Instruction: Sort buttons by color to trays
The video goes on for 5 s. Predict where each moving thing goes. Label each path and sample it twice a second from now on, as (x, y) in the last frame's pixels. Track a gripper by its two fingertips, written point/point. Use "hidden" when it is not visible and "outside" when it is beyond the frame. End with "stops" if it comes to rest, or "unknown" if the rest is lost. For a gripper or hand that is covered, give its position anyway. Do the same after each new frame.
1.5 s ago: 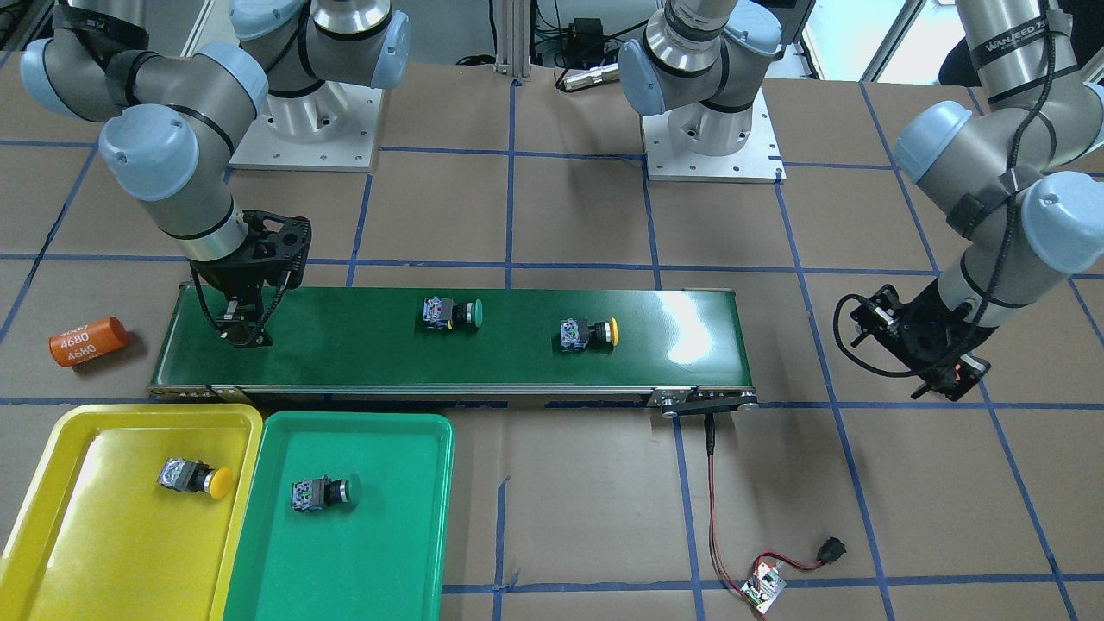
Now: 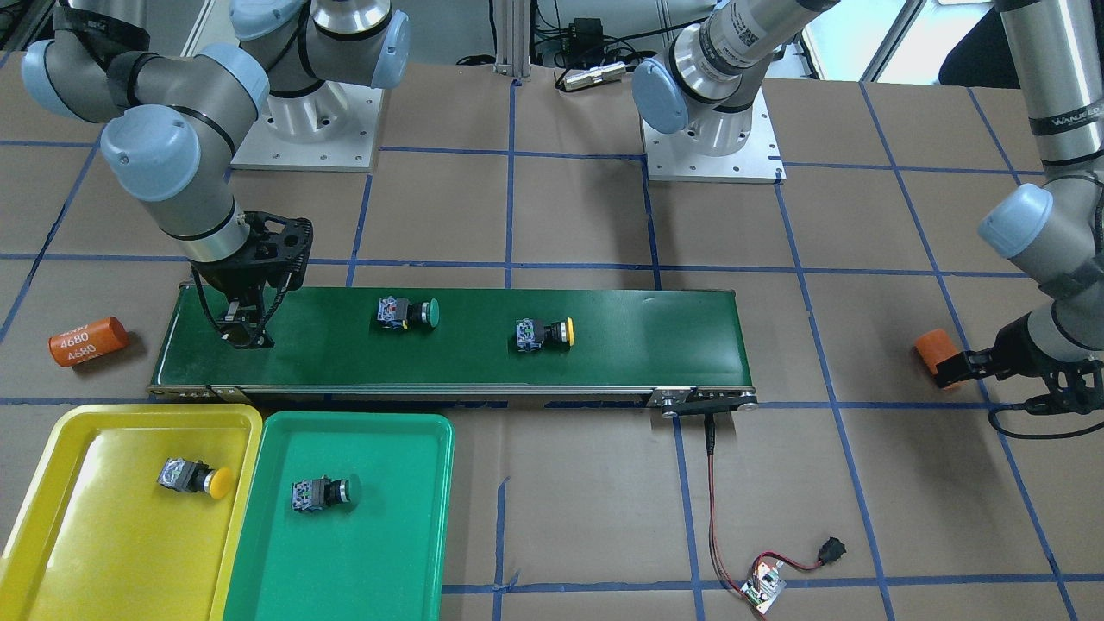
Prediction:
green push button: (409, 314) (393, 314) (377, 314) (362, 314) (348, 314) (334, 314) (320, 319) (305, 324) (288, 346) (262, 413) (253, 456)
yellow push button: (545, 335) (530, 335) (515, 335) (500, 335) (485, 335) (471, 335) (457, 334) (443, 333) (429, 333) (415, 333) (401, 333)
plain orange cylinder: (940, 359) (939, 355) (939, 350) (883, 342) (775, 329) (671, 318) (656, 321) (641, 325) (626, 329) (613, 332) (599, 334)
robot's left gripper: (990, 378)/(936, 384) (966, 366)/(920, 371) (953, 366)/(925, 368) (908, 357)/(874, 342) (779, 336)/(749, 308) (673, 332)/(657, 302) (645, 328)/(639, 299) (634, 328)/(631, 299) (628, 337)/(619, 286) (642, 333)/(610, 277) (706, 338)/(646, 289)
robot's right gripper: (281, 288)/(268, 342) (282, 288)/(270, 342) (282, 288)/(269, 342) (291, 287)/(278, 342) (296, 287)/(284, 341) (298, 287)/(286, 341) (302, 293)/(291, 342) (301, 302)/(293, 339) (272, 330)/(265, 355) (231, 417)/(220, 446) (265, 446)/(257, 478)

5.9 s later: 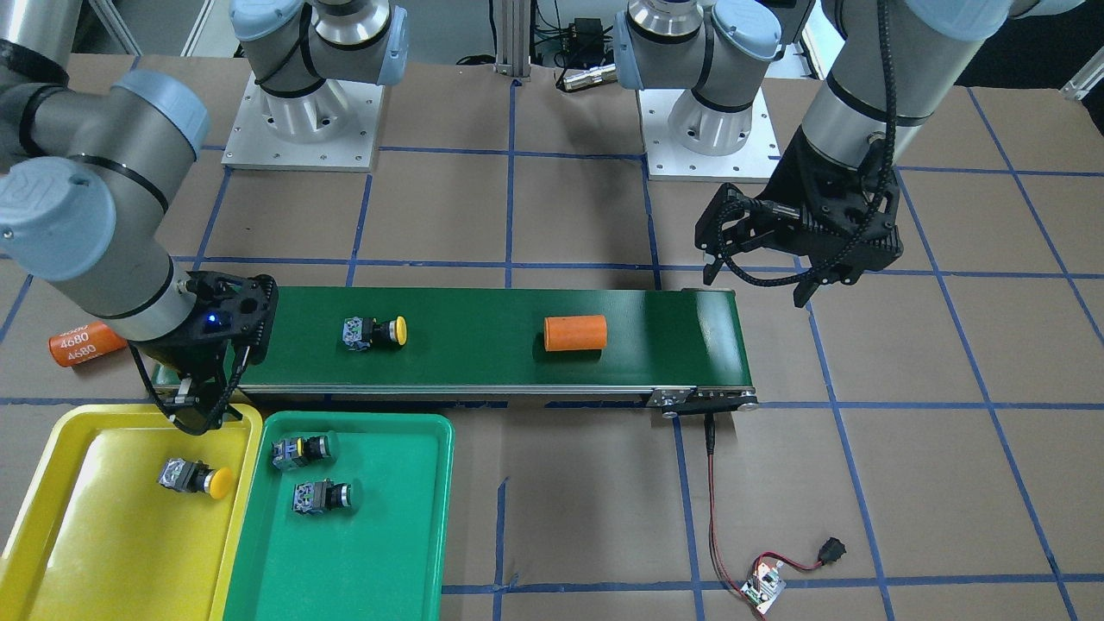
yellow push button: (374, 333) (361, 333) (347, 333) (332, 332) (317, 331) (301, 337) (284, 346) (267, 355) (228, 395) (184, 441) (167, 459)
plain orange cylinder: (574, 333) (561, 333) (547, 333) (533, 333) (518, 333) (504, 333) (489, 333) (474, 333) (458, 333) (442, 333) (427, 333)
robot's left gripper: (790, 299)/(708, 278) (790, 239)/(706, 227) (791, 194)/(708, 184) (795, 191)/(711, 182) (798, 205)/(713, 199) (800, 204)/(716, 202) (800, 201)/(715, 197) (789, 192)/(705, 186) (787, 195)/(703, 189) (797, 201)/(713, 196) (816, 189)/(730, 189)
robot's right gripper: (252, 345)/(237, 412) (265, 299)/(250, 358) (276, 299)/(260, 355) (277, 300)/(261, 355) (278, 300)/(262, 356) (280, 301)/(265, 356) (280, 313)/(270, 350) (262, 334)/(254, 360) (188, 420)/(176, 450) (158, 446)/(146, 479) (158, 393)/(134, 463)

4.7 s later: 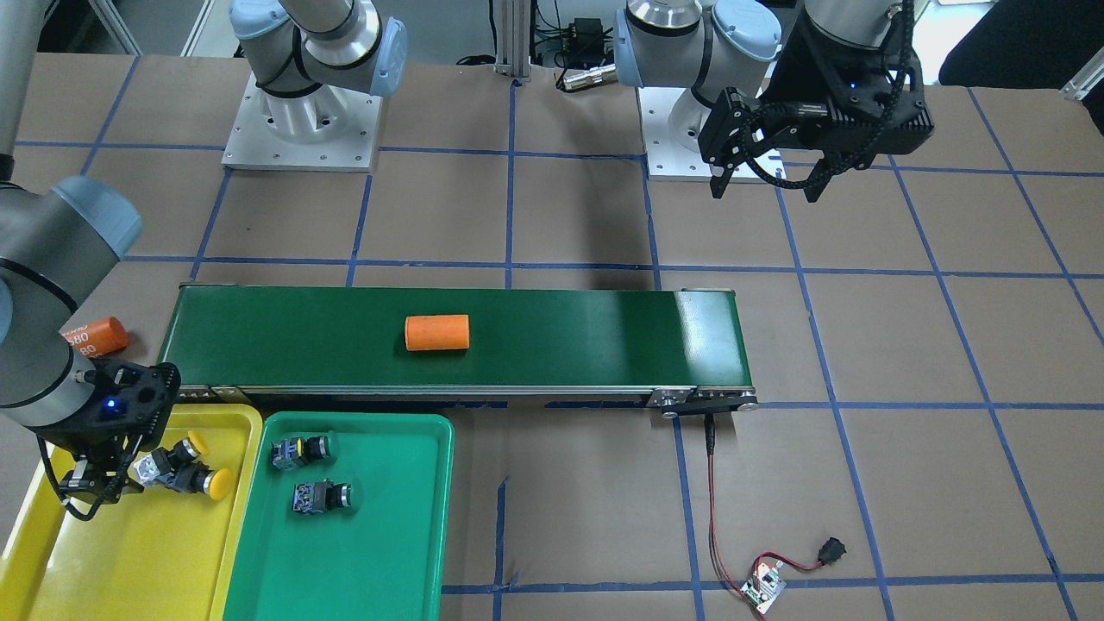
plain orange cylinder: (436, 333) (421, 333) (406, 333) (391, 333) (377, 332) (362, 331) (348, 331) (334, 331) (319, 331) (303, 331) (289, 331)
robot's left gripper: (803, 197)/(718, 193) (822, 188)/(736, 190) (829, 188)/(743, 192) (833, 193)/(746, 197) (843, 189)/(755, 195) (841, 187)/(753, 193) (841, 175)/(753, 181) (829, 175)/(744, 180) stops
robot's right gripper: (157, 431)/(138, 484) (168, 366)/(143, 436) (203, 300)/(175, 367) (238, 264)/(188, 329) (285, 236)/(209, 288) (294, 224)/(200, 238) (286, 193)/(191, 193) (293, 194)/(200, 195) (290, 216)/(196, 217) (288, 234)/(193, 236) (288, 234)/(193, 235)

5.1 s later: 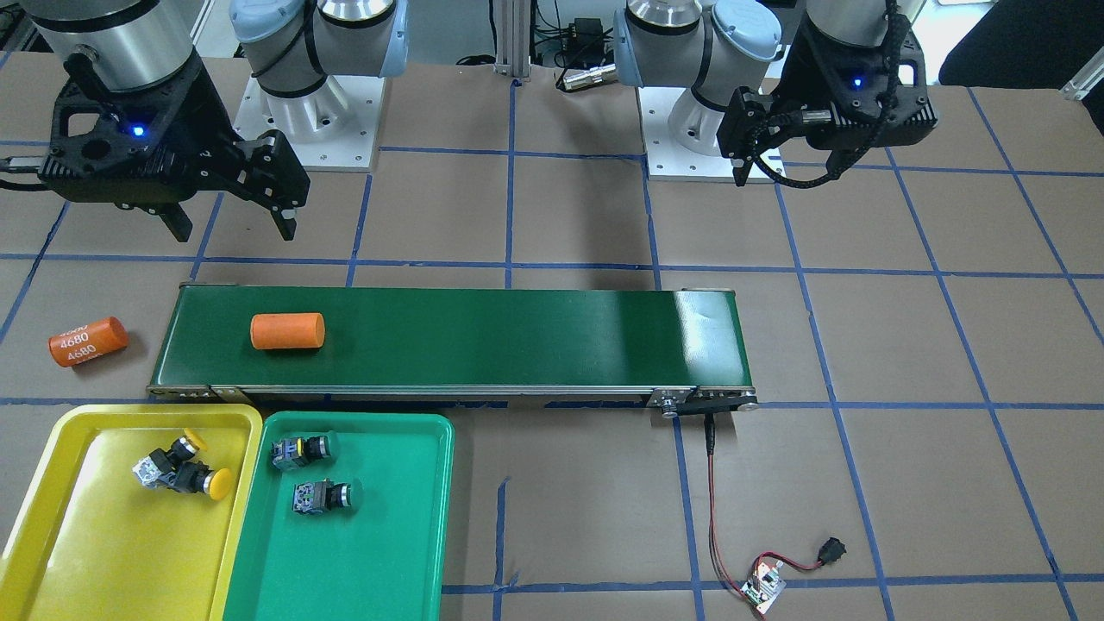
plain orange cylinder: (286, 331) (272, 331) (257, 330) (242, 330) (228, 330) (215, 330) (201, 330) (186, 329) (170, 328) (150, 331) (111, 348)
robot's left gripper: (826, 175)/(741, 181) (826, 175)/(741, 180) (826, 174)/(742, 179) (827, 174)/(742, 180) (826, 173)/(741, 178) (827, 172)/(742, 177) (827, 172)/(742, 177) (827, 188)/(741, 192) (797, 191)/(711, 188) stops

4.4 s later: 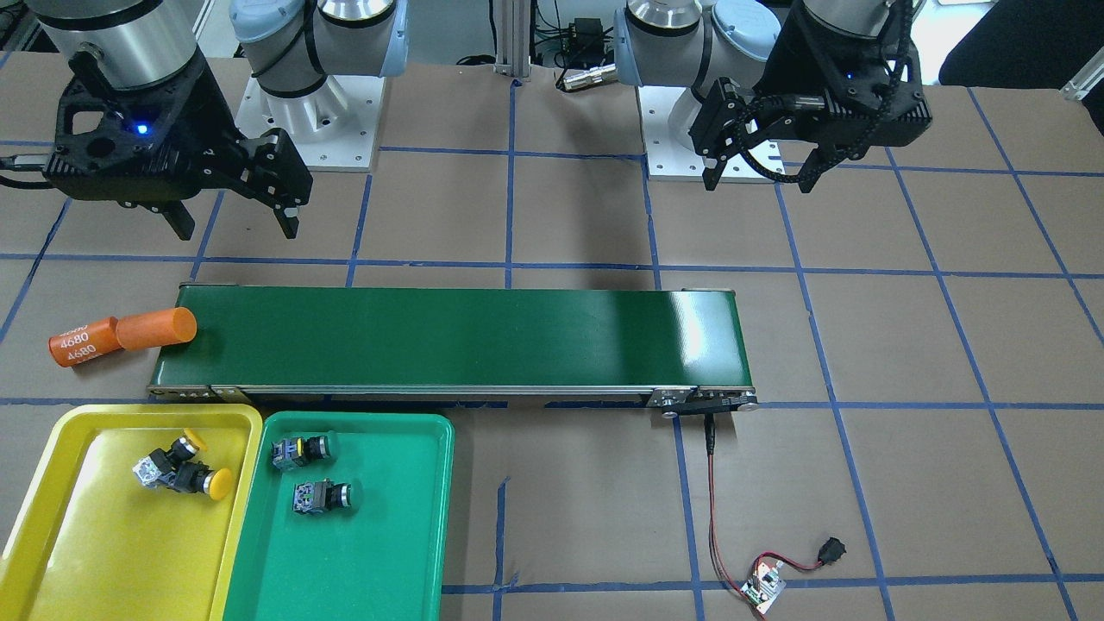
plain orange cylinder: (157, 328) (117, 345) (90, 353) (84, 343) stops
orange cylinder with white print: (88, 342) (85, 334) (81, 326) (77, 316) stops

